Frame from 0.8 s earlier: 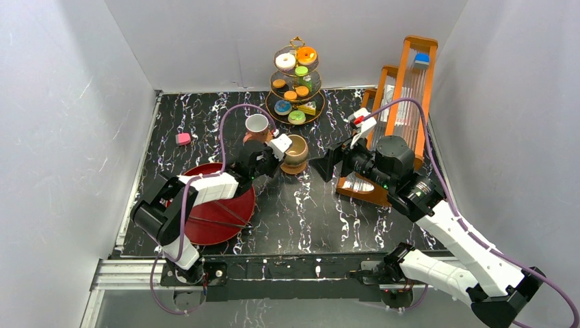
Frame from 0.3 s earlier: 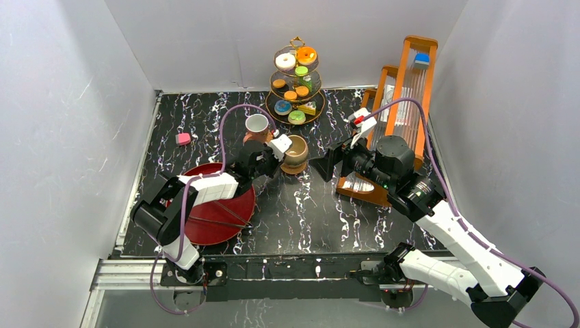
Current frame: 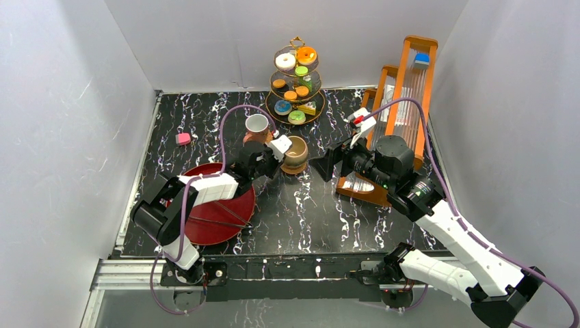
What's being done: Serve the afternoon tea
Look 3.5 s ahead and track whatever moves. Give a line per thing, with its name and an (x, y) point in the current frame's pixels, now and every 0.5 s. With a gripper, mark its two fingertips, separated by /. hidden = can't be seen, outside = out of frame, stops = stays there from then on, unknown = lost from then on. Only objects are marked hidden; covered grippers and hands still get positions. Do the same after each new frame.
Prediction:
robot's left gripper: (281, 159)/(283, 161) (280, 162)/(282, 163) (276, 146)/(289, 160) (255, 124)/(277, 138) (221, 143)/(247, 144) (224, 169)/(250, 167) (213, 155)/(239, 151) (214, 151)/(240, 150)
robot's right gripper: (309, 159)/(331, 145) (309, 158)/(330, 144) (308, 158)/(330, 144) (304, 163)/(326, 150) (306, 161)/(330, 152) (311, 164)/(336, 157) (309, 150)/(336, 144) (311, 146)/(338, 140)

